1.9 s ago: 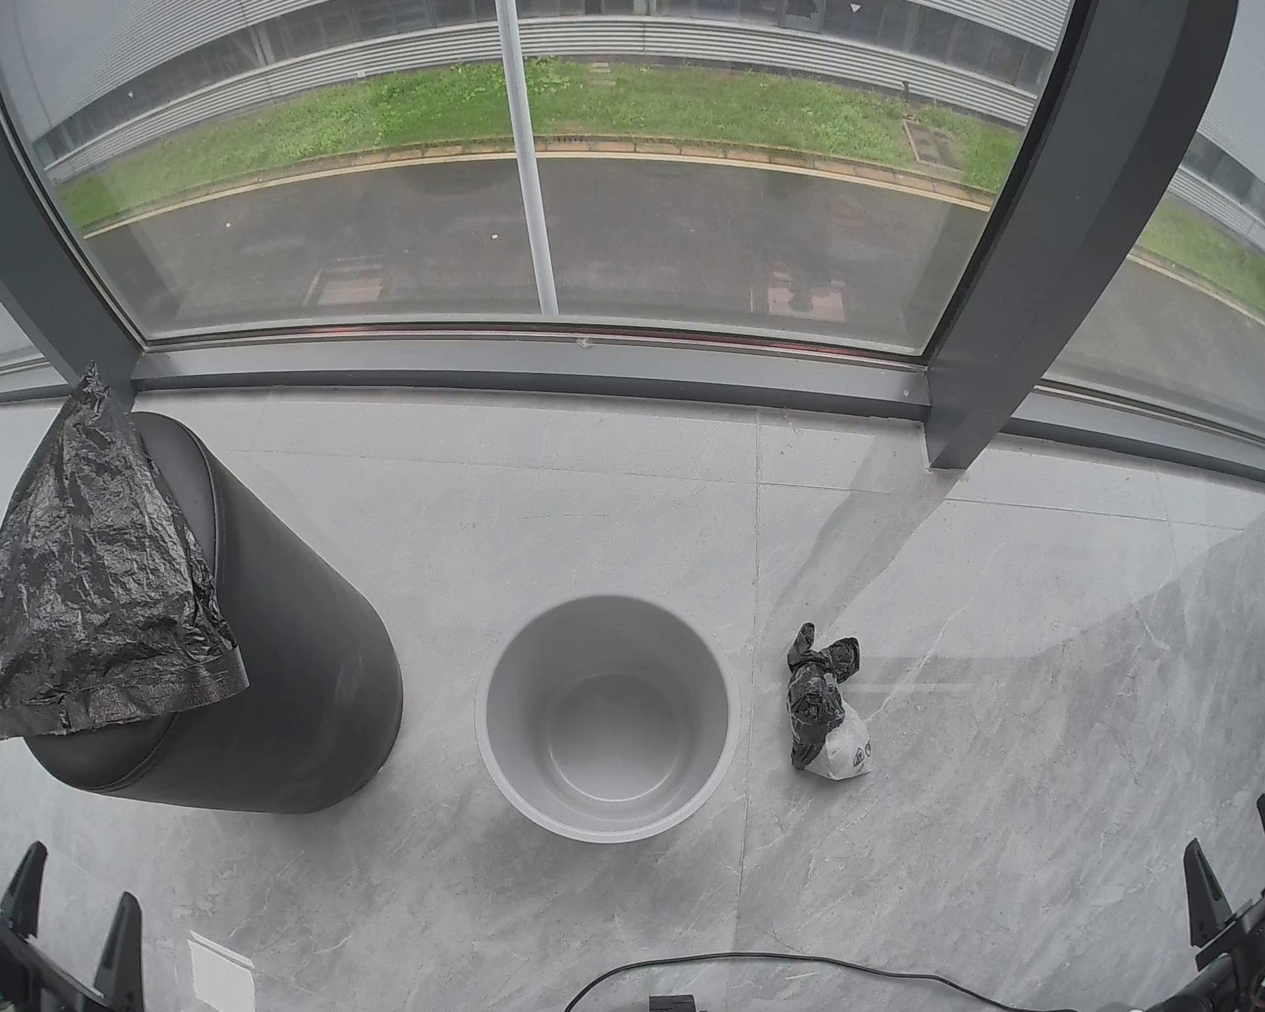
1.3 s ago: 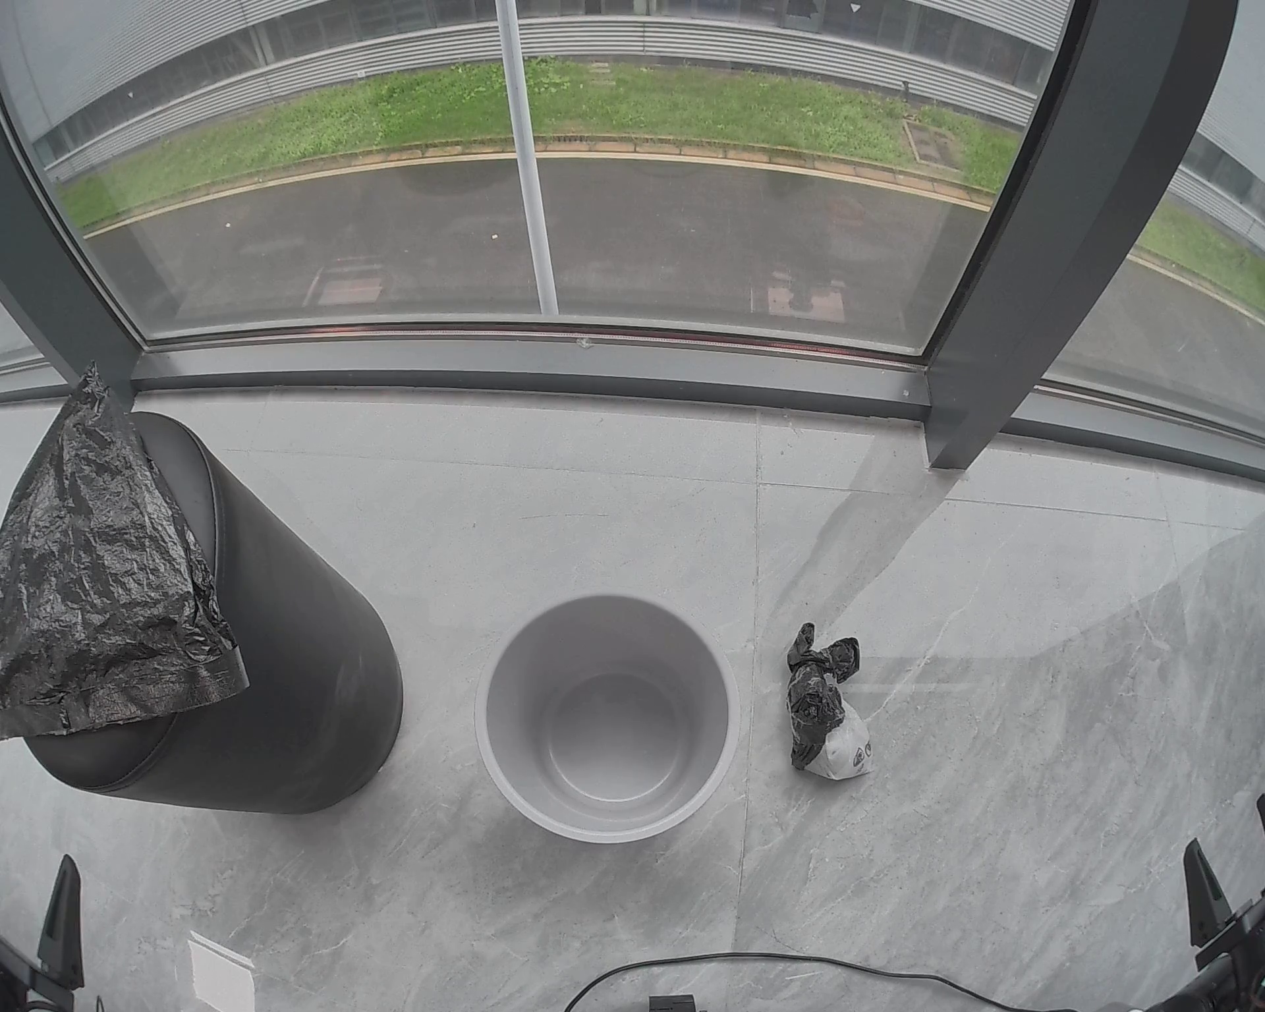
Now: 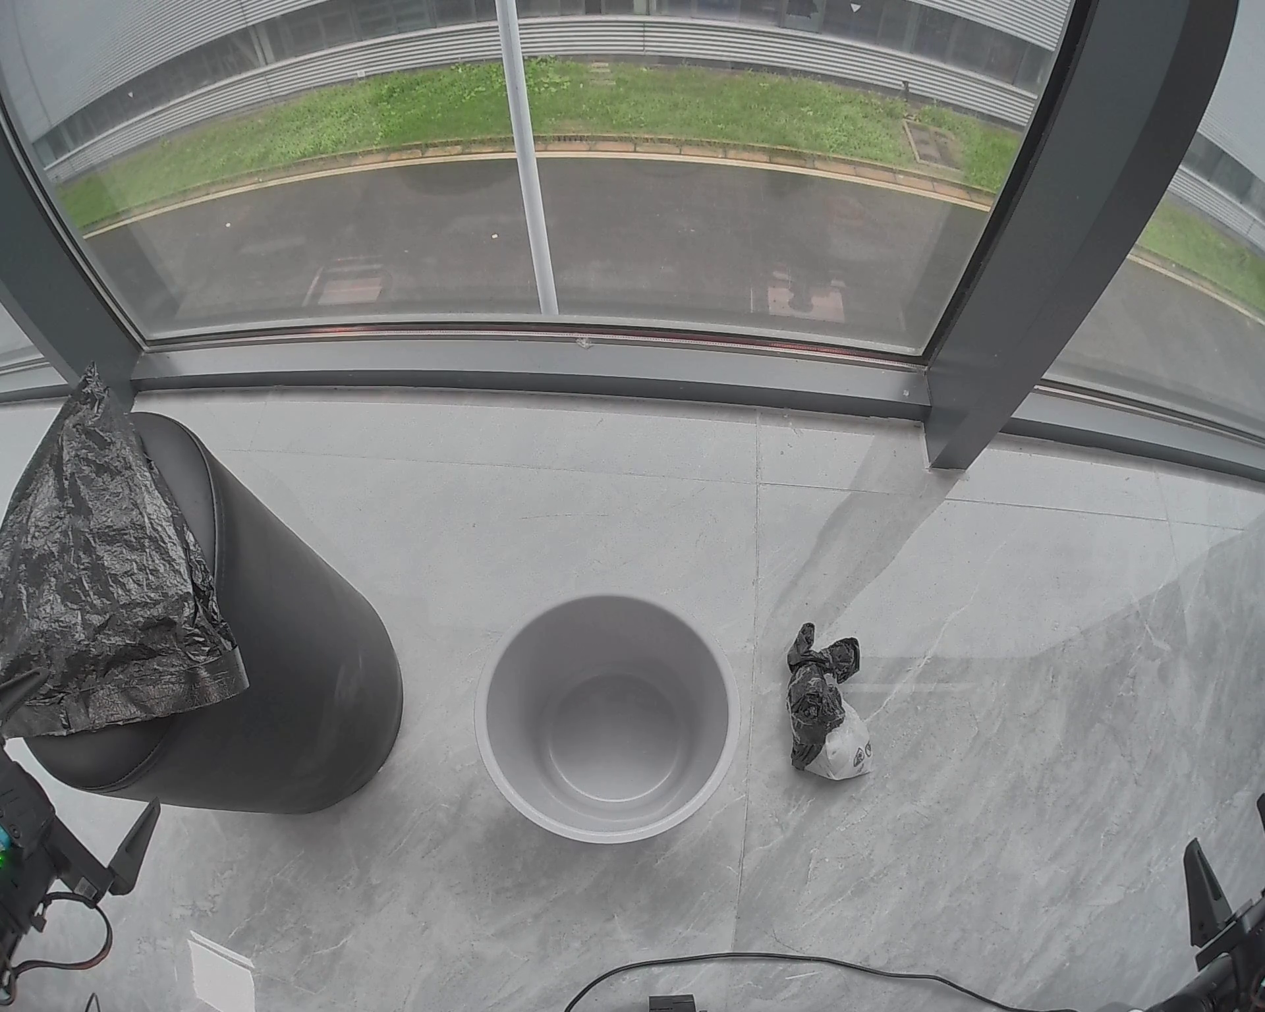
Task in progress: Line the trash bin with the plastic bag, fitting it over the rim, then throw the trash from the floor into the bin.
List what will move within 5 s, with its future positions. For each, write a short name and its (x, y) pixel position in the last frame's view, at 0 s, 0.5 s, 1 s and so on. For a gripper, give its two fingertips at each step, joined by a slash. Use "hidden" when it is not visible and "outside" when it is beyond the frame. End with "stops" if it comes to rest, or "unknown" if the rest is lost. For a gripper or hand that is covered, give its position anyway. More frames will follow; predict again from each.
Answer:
black plastic bin bag: (107, 589) (107, 589) (107, 589) (107, 589) (107, 589) (106, 588) (105, 583) (105, 581) (99, 568) (92, 557) (80, 551)
robot's left gripper: (58, 682)/(159, 803) (60, 694)/(160, 819) (62, 687)/(157, 817) (106, 579)/(199, 708) (154, 609)/(236, 729) (161, 572)/(245, 686) (149, 576)/(236, 686) (135, 564)/(228, 670) (120, 529)/(218, 627) (129, 518)/(223, 606) (168, 551)/(172, 555)

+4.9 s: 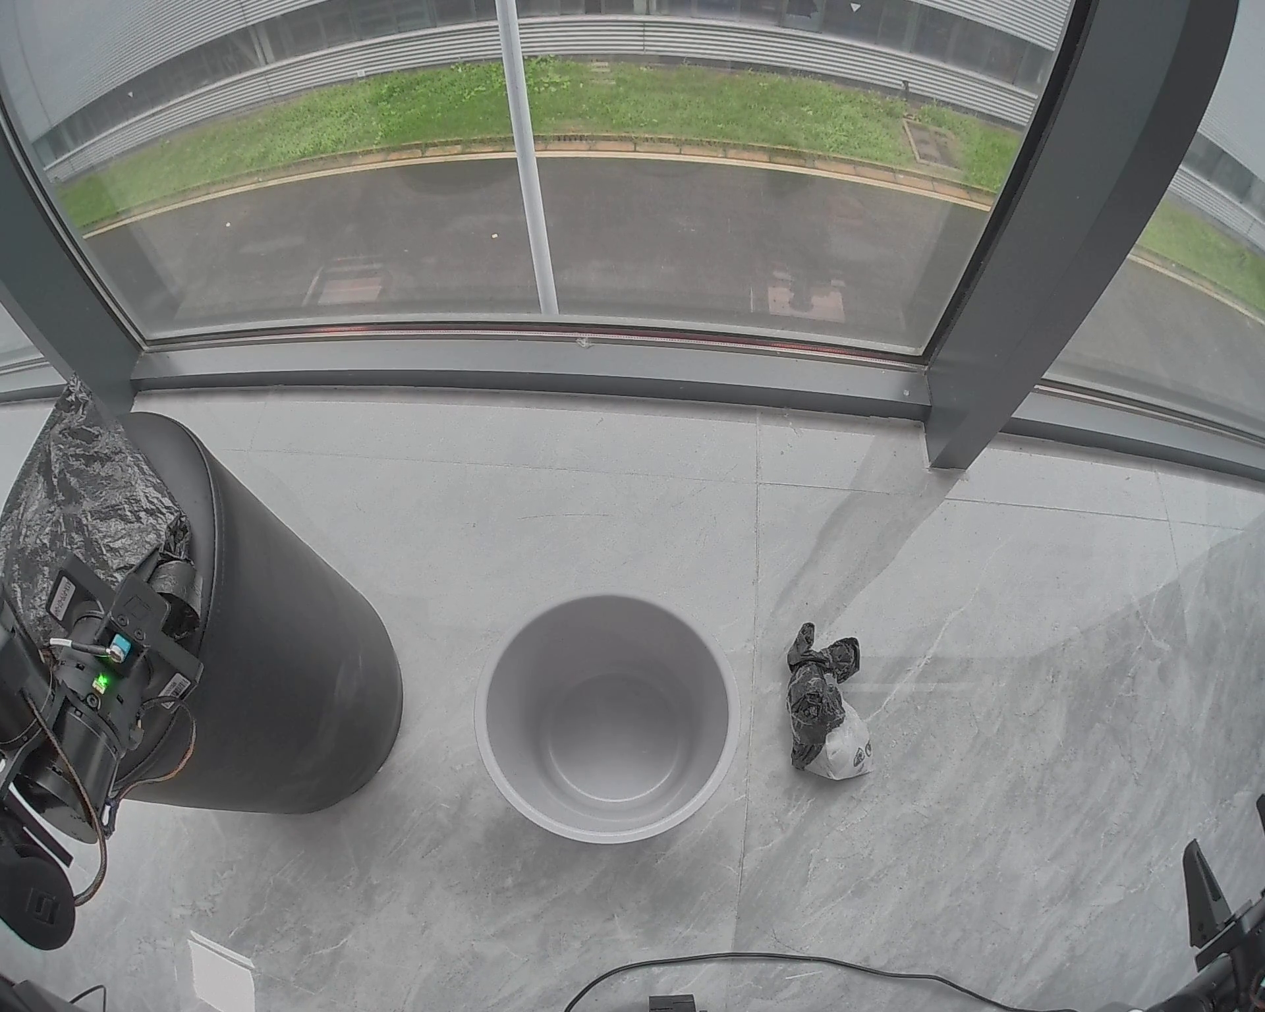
black plastic bin bag: (83, 553) (69, 544) (79, 547) (126, 534) (180, 532) (184, 534) (194, 538) (254, 507) (377, 459) (570, 431) (565, 410)
robot's left gripper: (173, 558)/(177, 562) (139, 495)/(144, 498) (153, 442)/(158, 441) (213, 446)/(215, 441) (235, 492)/(236, 486) (202, 505)/(201, 499) (211, 491)/(210, 485) (326, 410)/(328, 404) (509, 255)/(513, 248) (586, 264)/(590, 257) (582, 245)/(587, 237)
robot's right gripper: (1199, 842)/(1264, 799) (1199, 842)/(1264, 799) (1199, 842)/(1264, 799) (1198, 843)/(1264, 799) (1198, 843)/(1264, 799) (1198, 843)/(1264, 799) outside (1204, 433)/(1257, 485) (945, 443)/(1034, 485) (856, 547)/(957, 565) (702, 603)/(827, 584)

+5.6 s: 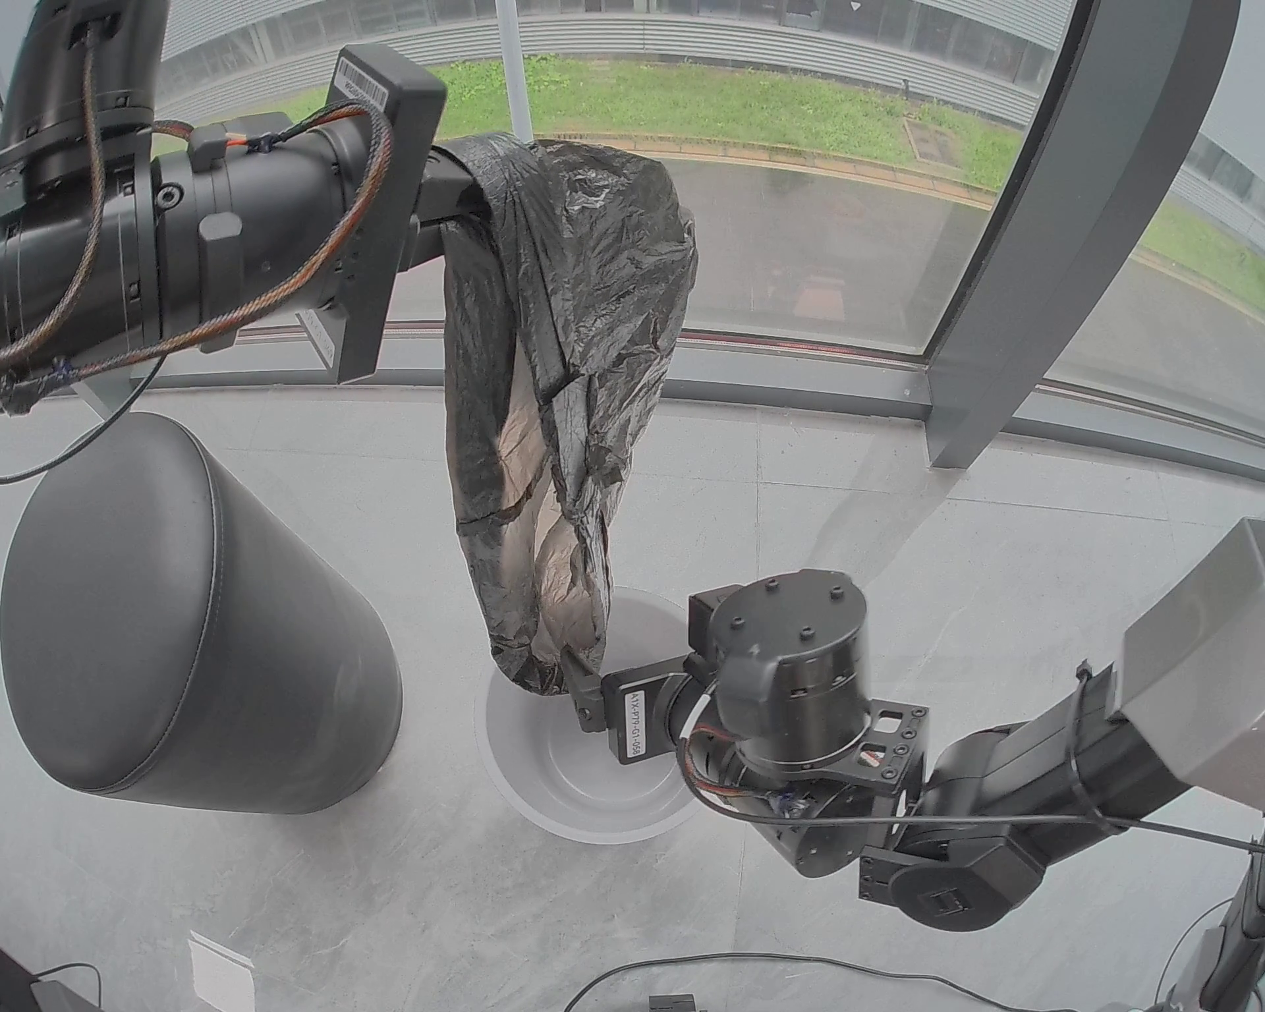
black plastic bin bag: (559, 385) (546, 374) (532, 362) (533, 361) (552, 378) (566, 555) (591, 702) (596, 748) (585, 730) (569, 682) (540, 655)
robot's left gripper: (569, 220)/(573, 211) (553, 205)/(557, 195) (543, 198)/(547, 188) (541, 195)/(545, 185) (534, 204)/(537, 194) (488, 354)/(492, 346) (469, 513)/(472, 506) (463, 599)/(467, 593) (456, 572)/(459, 566) (462, 545)/(465, 540) (442, 523)/(444, 518)
robot's right gripper: (572, 647)/(705, 617) (526, 621)/(654, 587) (494, 613)/(619, 573) (509, 625)/(614, 591) (592, 661)/(597, 659) (692, 782)/(696, 779) (741, 884)/(744, 881) (739, 903)/(742, 900) (709, 846)/(713, 844) (647, 787)/(650, 786) (610, 767)/(614, 765)

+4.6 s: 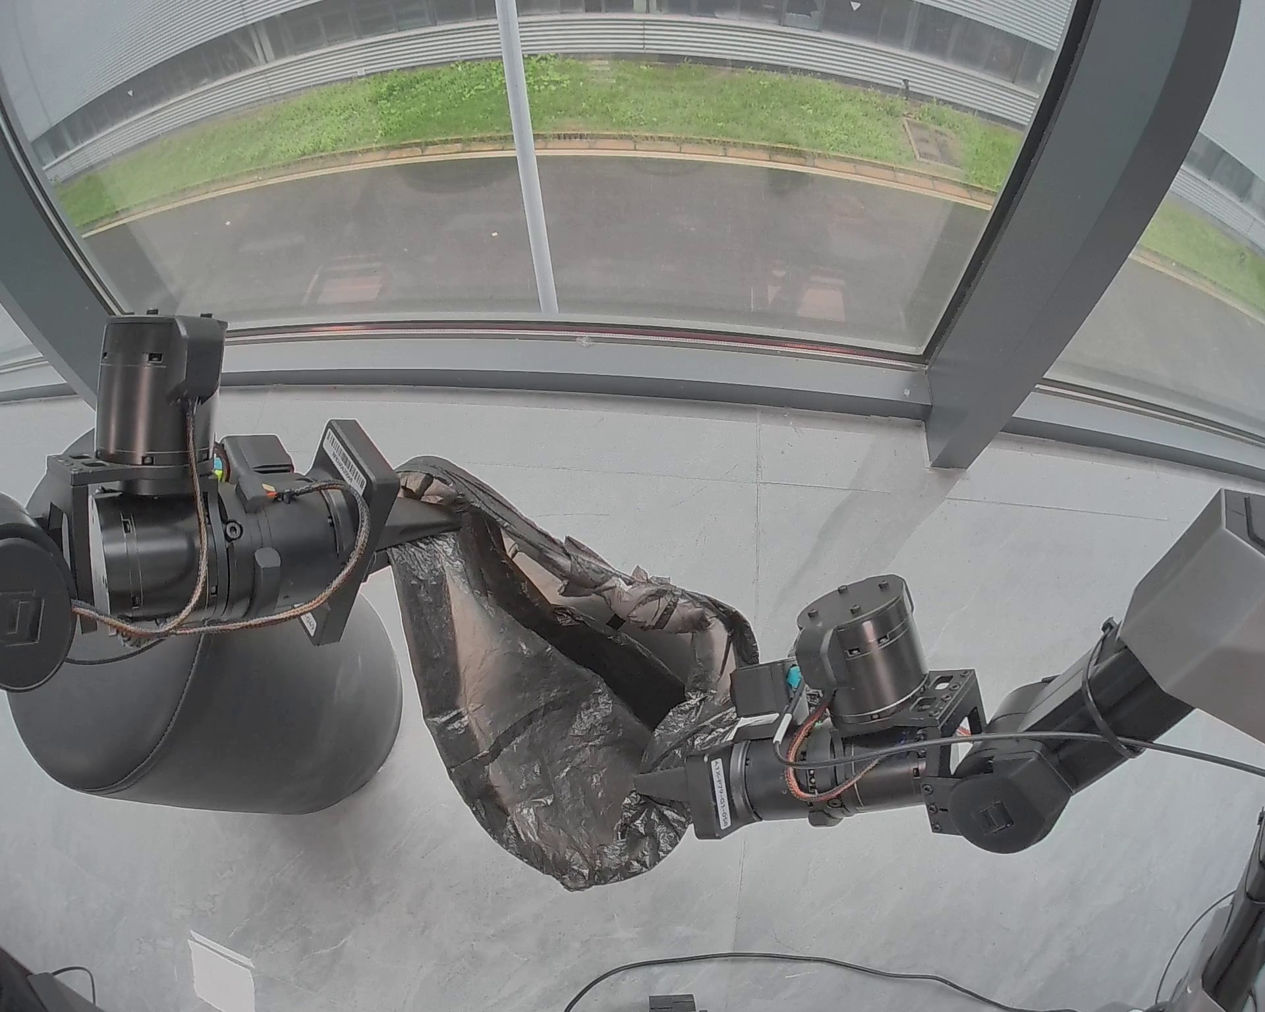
black plastic bin bag: (565, 672) (534, 650) (538, 654) (549, 664) (574, 690) (585, 711) (591, 725) stops
robot's left gripper: (462, 539)/(465, 533) (438, 524)/(440, 518) (448, 558)/(451, 553) (462, 582)/(464, 577) (477, 614)/(480, 610) (479, 633)/(482, 629) (487, 655)/(490, 652) (485, 674)/(487, 670) (478, 674)/(481, 670) (469, 649)/(472, 646) (467, 661)/(470, 658)
robot's right gripper: (639, 779)/(643, 778) (605, 762)/(609, 761) (587, 751)/(590, 750) (584, 743)/(587, 742) (626, 767)/(630, 766) (659, 790)/(663, 788) (681, 807)/(684, 805) (694, 795)/(697, 794) (712, 793)/(715, 792) (718, 786)/(721, 785) (730, 788)/(734, 787)

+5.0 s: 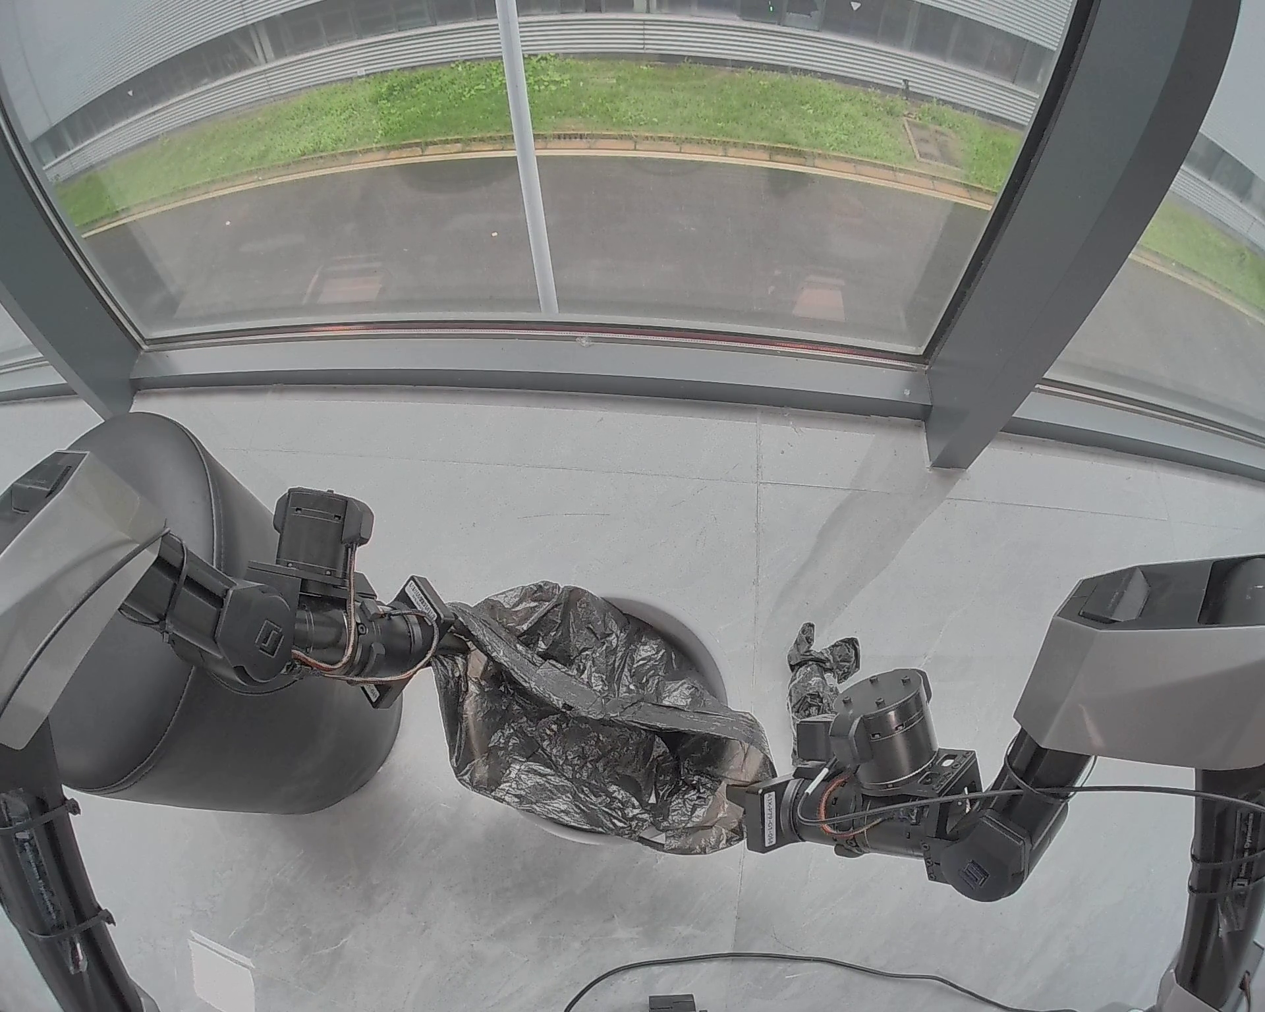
robot's left gripper: (467, 661)/(470, 658) (468, 666)/(470, 663) (469, 678)/(472, 675) (465, 692)/(467, 689) stops
robot's right gripper: (730, 788)/(734, 787) (703, 799)/(760, 783) (688, 806)/(772, 782) (686, 771)/(774, 745) (603, 711)/(705, 671) (555, 749)/(650, 698) (522, 813)/(623, 764) (508, 836)/(607, 786) (505, 863)/(600, 811) (500, 890)/(593, 836) (480, 928)/(576, 879)

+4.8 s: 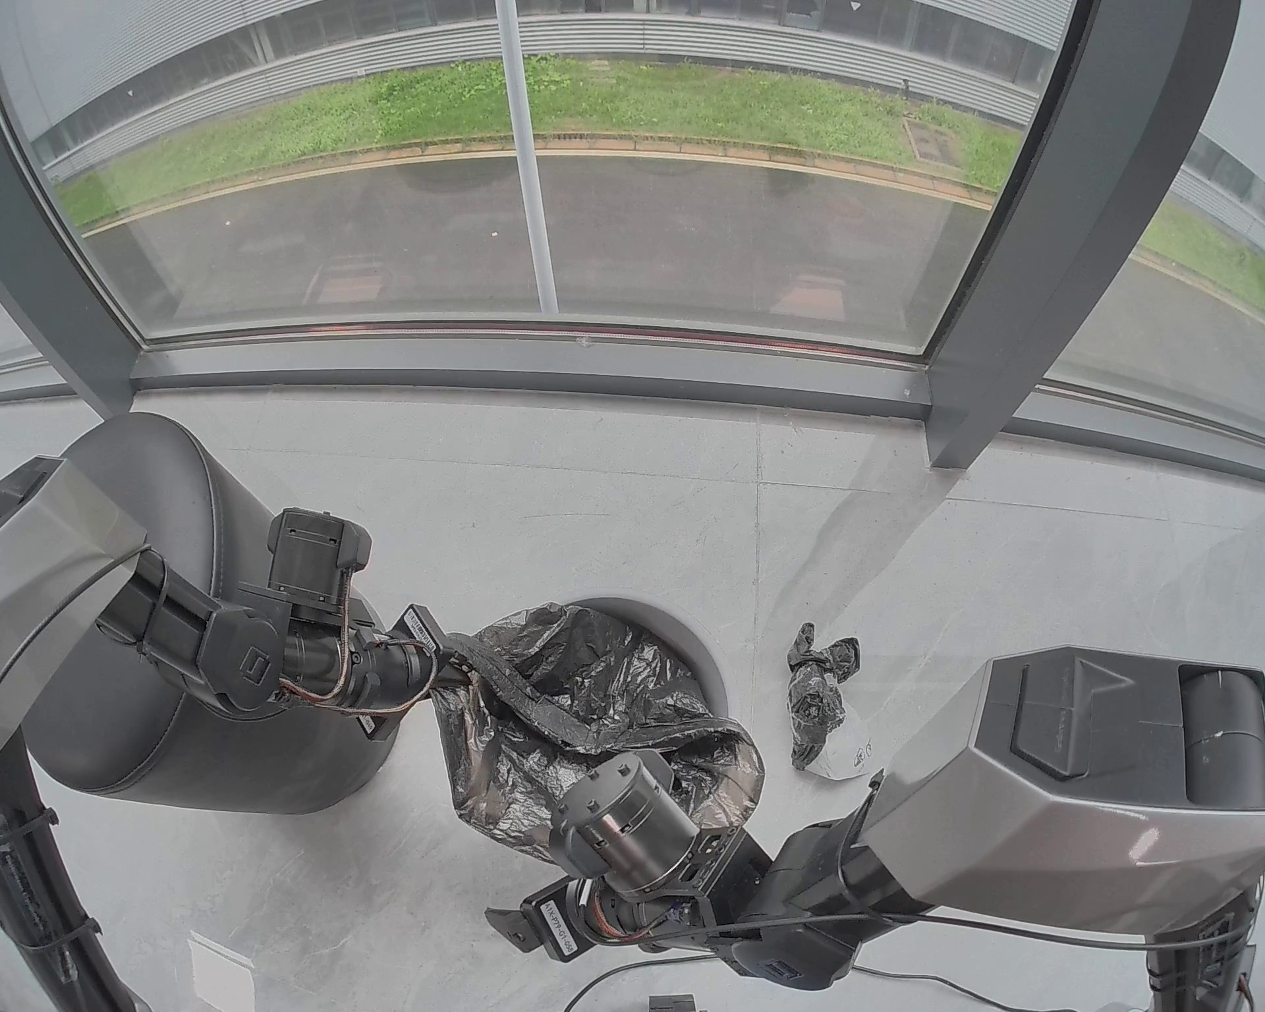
black plastic bin bag: (591, 739) (590, 737) (589, 735) (588, 734) (587, 733) (587, 733) (590, 726) (593, 717) (595, 708) stops
robot's left gripper: (469, 693)/(471, 690) (466, 701)/(469, 698) (467, 695)/(469, 692) (468, 692)/(471, 689) (469, 691)/(472, 688) (468, 693)/(471, 690) (468, 695)/(470, 692) (477, 684)/(480, 681) (498, 661)/(501, 658) (486, 665)/(489, 663) (454, 678)/(515, 627)
robot's right gripper: (492, 909)/(587, 859) (481, 911)/(578, 862) (521, 758)/(621, 704) (559, 764)/(645, 696) (565, 767)/(629, 715) (609, 736)/(612, 733) (636, 663)/(640, 661) (678, 601)/(682, 599) (687, 563)/(691, 561) stops

